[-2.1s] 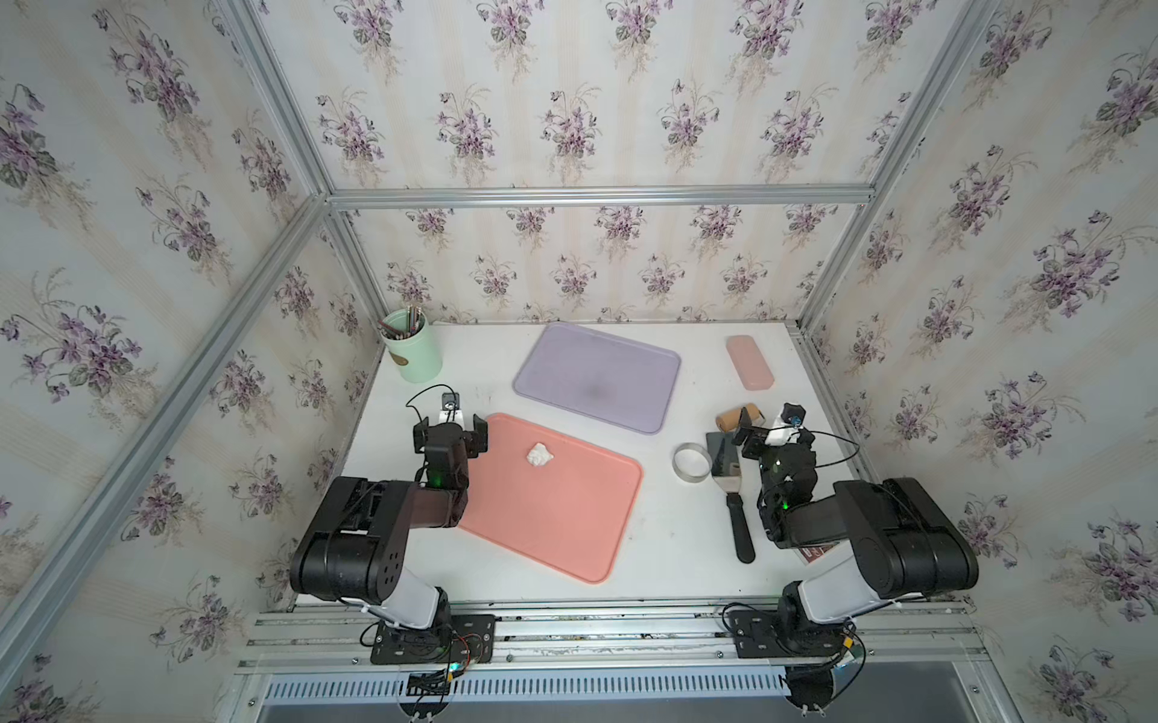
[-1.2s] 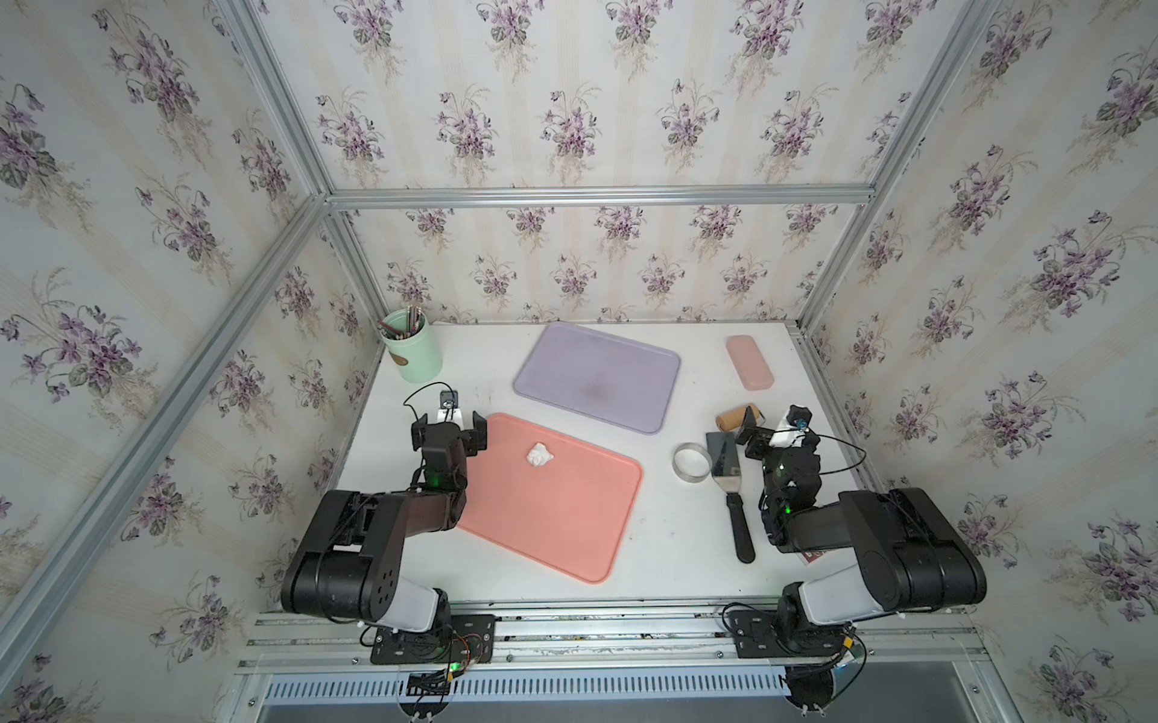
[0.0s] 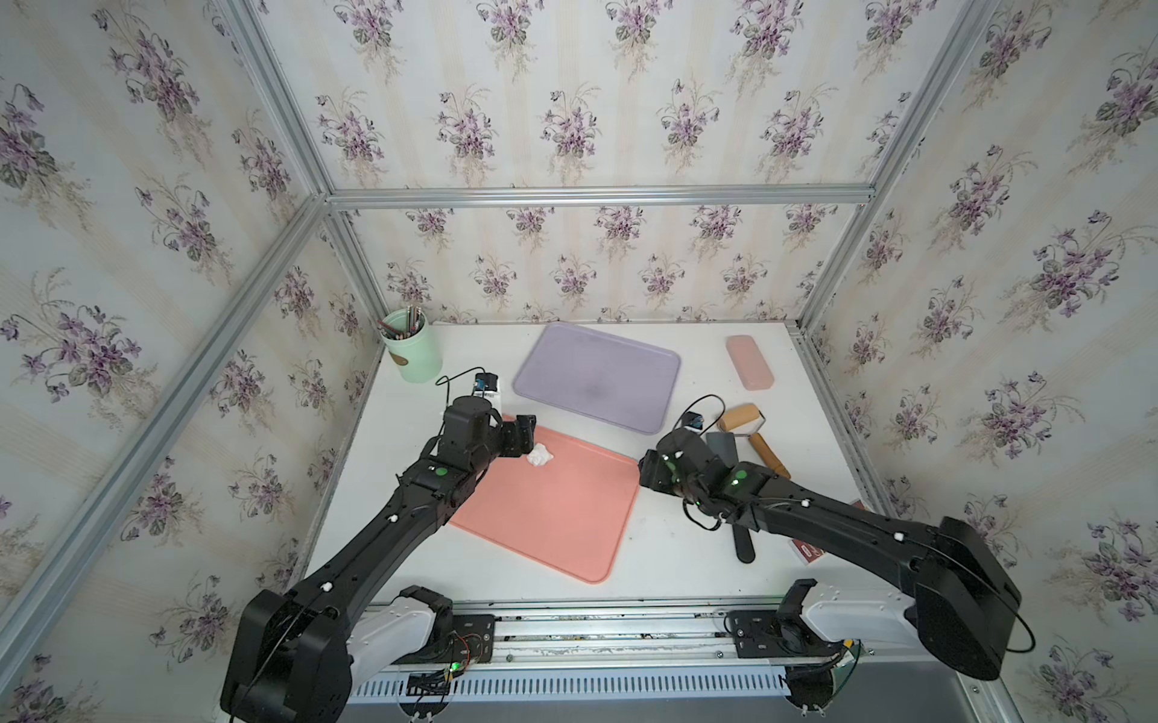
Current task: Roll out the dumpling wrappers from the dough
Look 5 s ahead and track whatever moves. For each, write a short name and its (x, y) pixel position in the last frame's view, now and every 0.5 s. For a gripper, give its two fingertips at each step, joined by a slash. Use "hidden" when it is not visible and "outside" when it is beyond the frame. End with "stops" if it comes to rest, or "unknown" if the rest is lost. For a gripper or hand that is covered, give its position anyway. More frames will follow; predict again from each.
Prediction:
pink tray: (543, 493) (543, 493) (542, 497) (550, 510) (574, 497) stops
wooden dough roller: (753, 439) (753, 439) (753, 439) (753, 439) (753, 439) (753, 439) (753, 439) (753, 439) (752, 438) (745, 417) (738, 405)
robot's left gripper: (500, 418)/(534, 418) (504, 444)/(537, 445) (500, 448)/(530, 449) (499, 450)/(525, 452) (499, 454)/(524, 455) (499, 450)/(525, 450) (533, 436)/(557, 441) (540, 418)/(565, 428) (535, 417)/(555, 425) stops
robot's right gripper: (644, 461)/(677, 470) (614, 504)/(631, 509) (623, 502)/(626, 502) (643, 490)/(646, 490) (660, 472)/(662, 472) (657, 446)/(683, 446) (769, 443)/(794, 473) (760, 447)/(771, 490) (774, 438)/(778, 481) (774, 420)/(781, 449) (767, 400)/(776, 421)

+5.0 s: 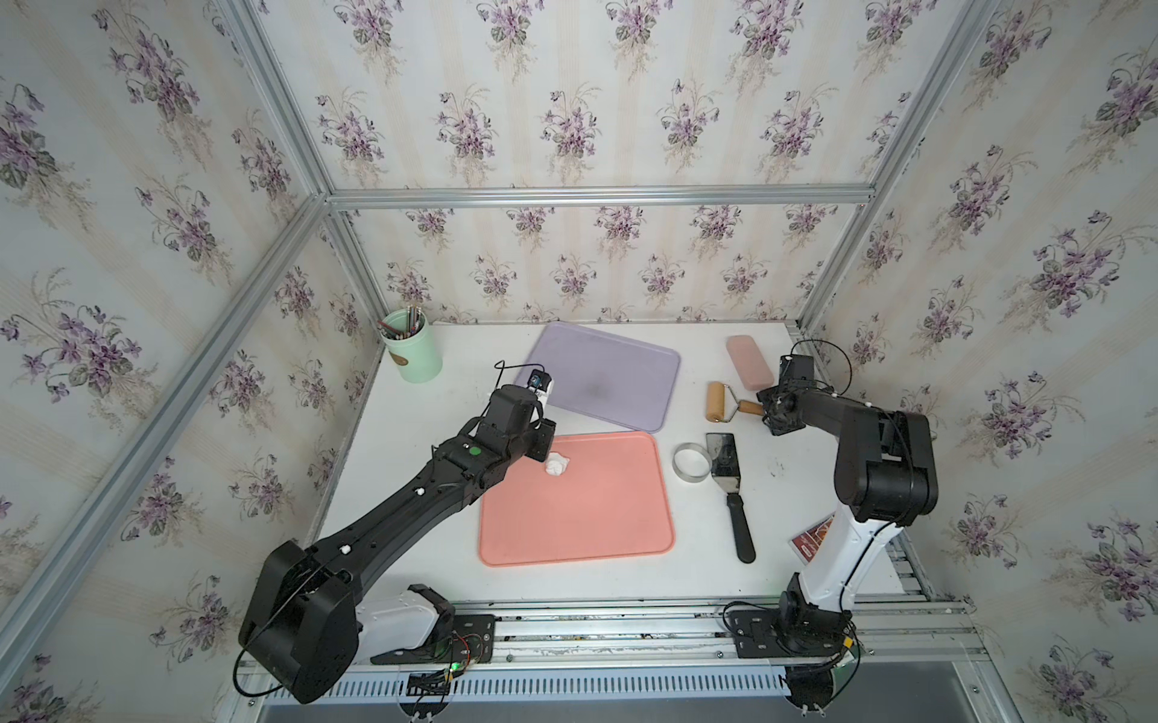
wooden dough roller: (738, 405) (738, 409) (739, 406) (738, 401) (733, 394) (707, 394) (681, 405) (672, 417) (671, 416) (653, 419) (652, 422)
robot's left gripper: (533, 416)/(553, 424) (532, 417)/(551, 425) (530, 411)/(551, 419) (542, 403)/(562, 412) (550, 406)/(569, 417) (613, 390)/(629, 407) (670, 391)/(684, 410) (673, 393)/(686, 411) (676, 394)/(686, 406) (657, 394)/(666, 406) (655, 409)/(663, 421)
robot's right gripper: (768, 401)/(777, 423) (767, 402)/(772, 415) (770, 393)/(774, 404) (778, 376)/(783, 388) (767, 384)/(772, 396) (742, 353)/(748, 363) (698, 384)/(705, 395) (698, 385)/(704, 396) (693, 384)/(700, 395) (694, 365)/(712, 388) (672, 383)/(684, 387)

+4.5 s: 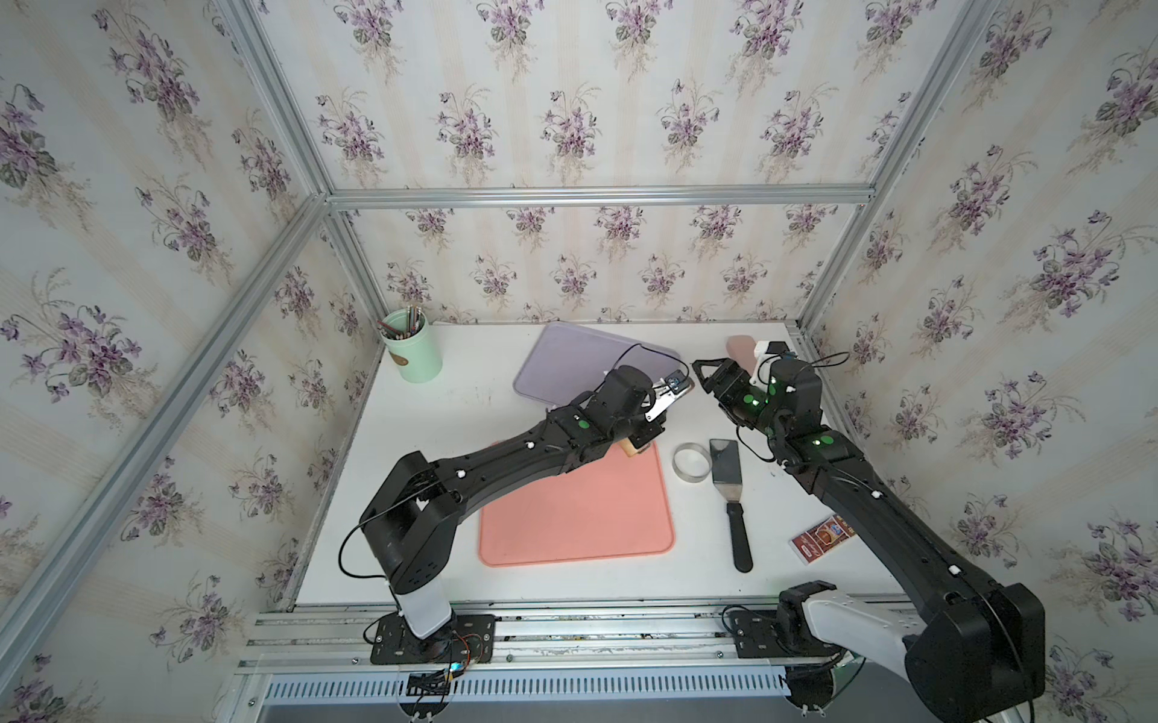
white dough piece: (555, 465) (555, 465) (555, 465) (555, 465) (555, 465) (555, 464) (555, 463) (556, 465) (575, 459) (581, 460) (587, 461)
wooden dough roller: (651, 419) (653, 422) (654, 424) (655, 427) (616, 434) (581, 438) (568, 435) (574, 439) (571, 445) (588, 439) (605, 433)
robot's left gripper: (654, 396)/(663, 408) (655, 409)/(664, 421) (656, 408)/(665, 420) (651, 403)/(665, 419) (577, 401)/(612, 424) (469, 470)/(501, 459) (472, 481)/(496, 471) (484, 473)/(494, 469) (492, 472)/(494, 471) stops
robot's right gripper: (694, 364)/(712, 386) (671, 384)/(683, 387) (655, 392)/(663, 392) (661, 388)/(669, 389) (669, 381)/(678, 384) (589, 403)/(599, 406) (587, 398)/(596, 402) (581, 403)/(590, 406) (592, 411)/(602, 415) (618, 394)/(628, 399) (622, 398)/(632, 402)

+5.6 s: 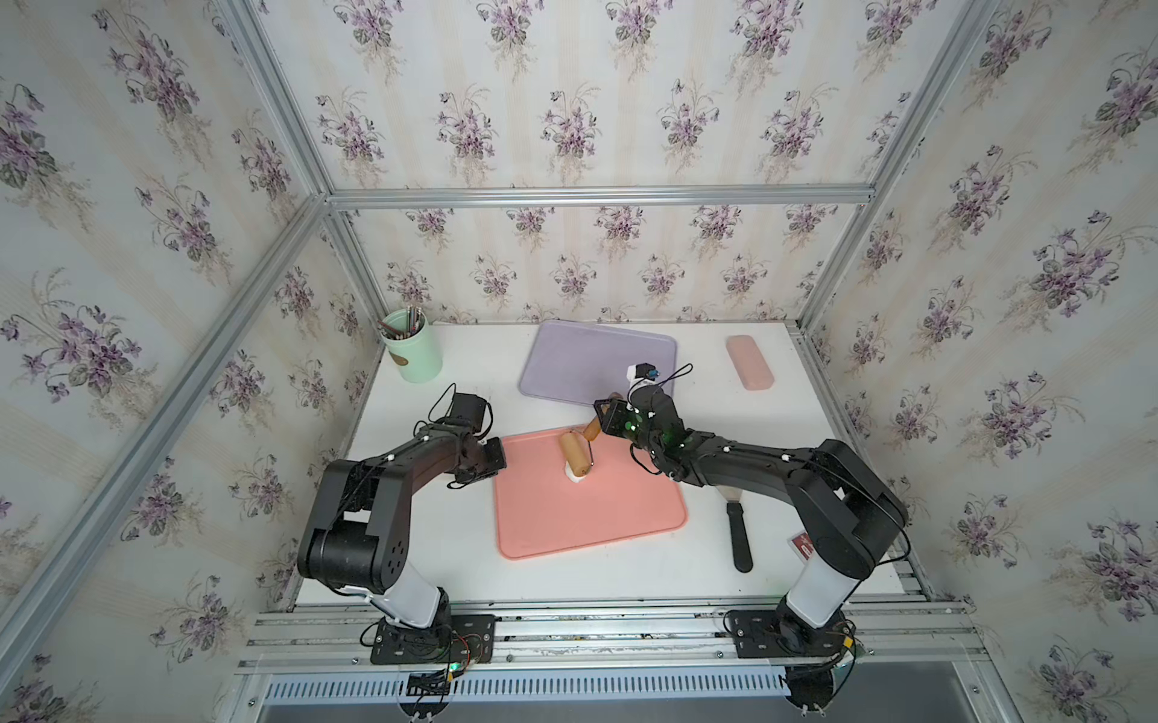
white dough piece: (577, 468) (575, 472) (591, 470) (602, 470) stops
wooden dough roller: (586, 437) (588, 443) (605, 444) (613, 444) (616, 447) (631, 452) (636, 451) (639, 453) (622, 461) (635, 457) (647, 455)
robot's right gripper: (596, 406)/(606, 409) (596, 411)/(606, 413) (622, 410)/(633, 414) (608, 412)/(620, 414) (640, 413)/(649, 419) (649, 413)/(660, 418) (650, 421)/(659, 426) (664, 419)/(674, 423) (637, 428)/(647, 431) stops

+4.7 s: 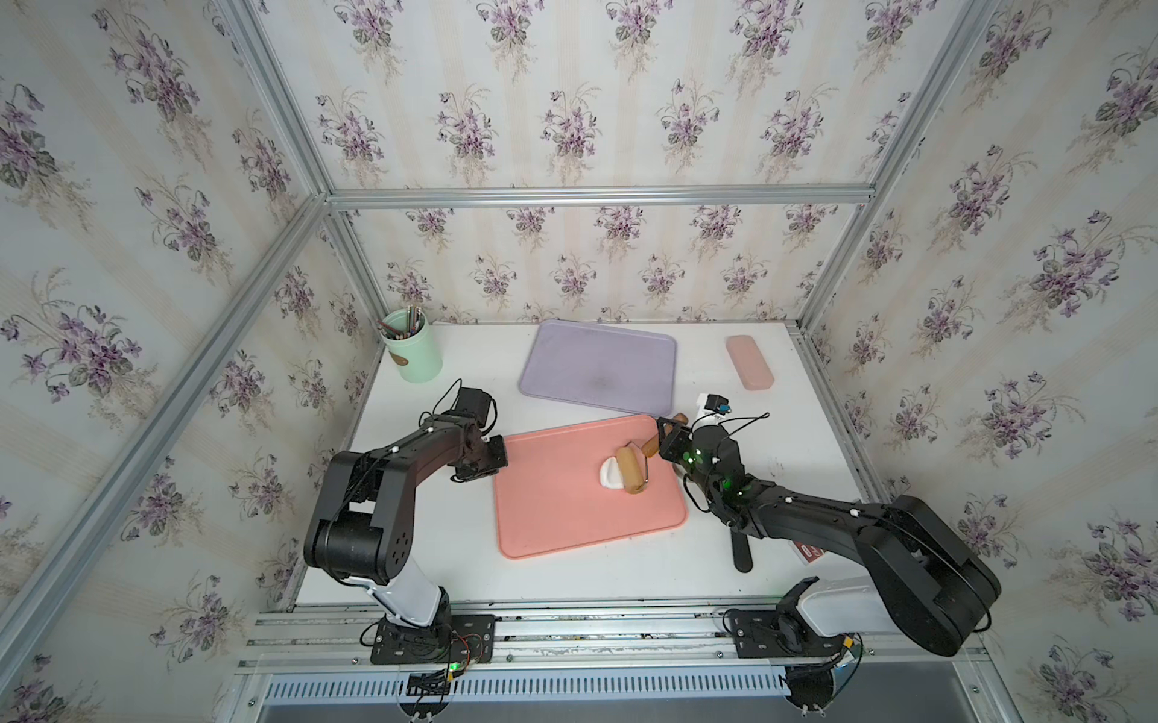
white dough piece: (613, 474) (604, 475) (600, 475) (599, 474) (593, 474) (585, 475) (581, 474) (568, 491) stops
wooden dough roller: (644, 454) (649, 455) (621, 453) (609, 458) (619, 456) (632, 452) (642, 450) (621, 445) (586, 460) (585, 466) (596, 464)
robot's right gripper: (659, 423)/(669, 427) (660, 424)/(671, 428) (620, 418)/(631, 420) (615, 426)/(625, 427) (629, 424)/(640, 426) (651, 422)/(662, 425) (658, 417)/(670, 420) (612, 410)/(624, 411) (585, 430)/(597, 429) (593, 433)/(604, 433) (610, 429)/(620, 431)

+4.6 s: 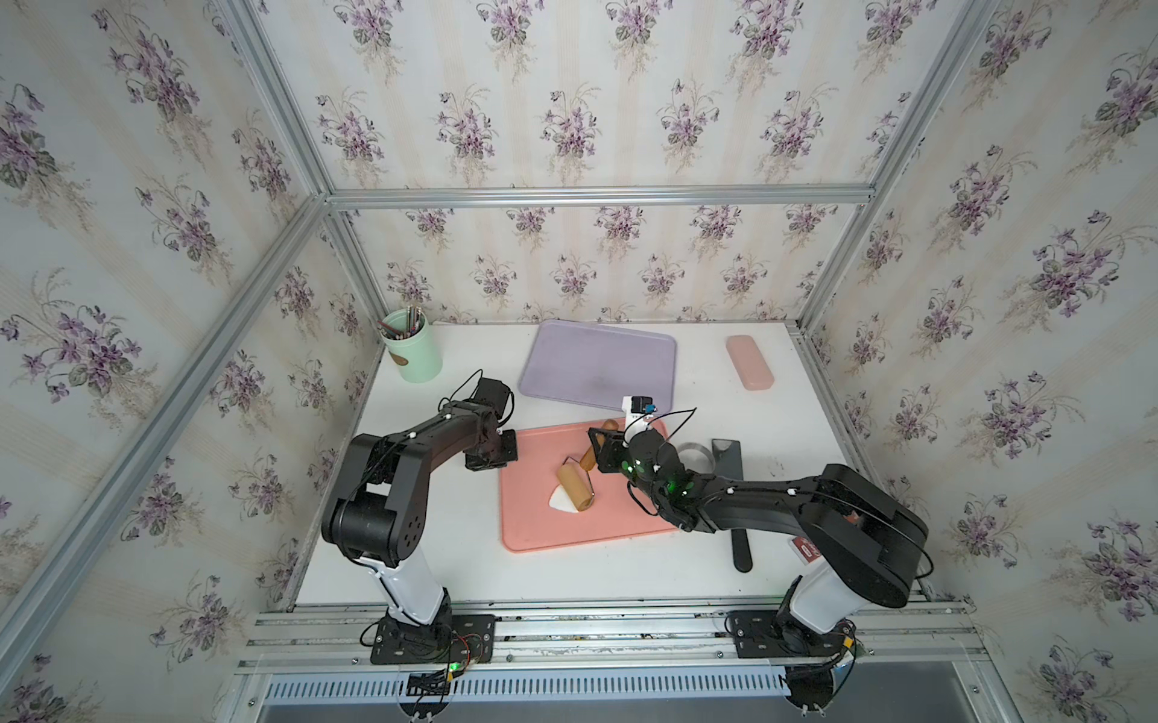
wooden dough roller: (586, 466) (599, 464) (612, 461) (577, 475) (575, 478) (569, 478) (572, 477) (575, 475) (581, 475) (574, 475) (601, 468)
robot's right gripper: (589, 433)/(600, 433) (602, 433)/(613, 434) (617, 427)/(628, 428) (575, 439)/(587, 438) (584, 439)/(595, 439) (585, 440)/(596, 440) (592, 436)/(603, 437) (583, 442)/(594, 441) (588, 441)/(599, 441) (581, 443)/(592, 443) (610, 437)/(622, 439)

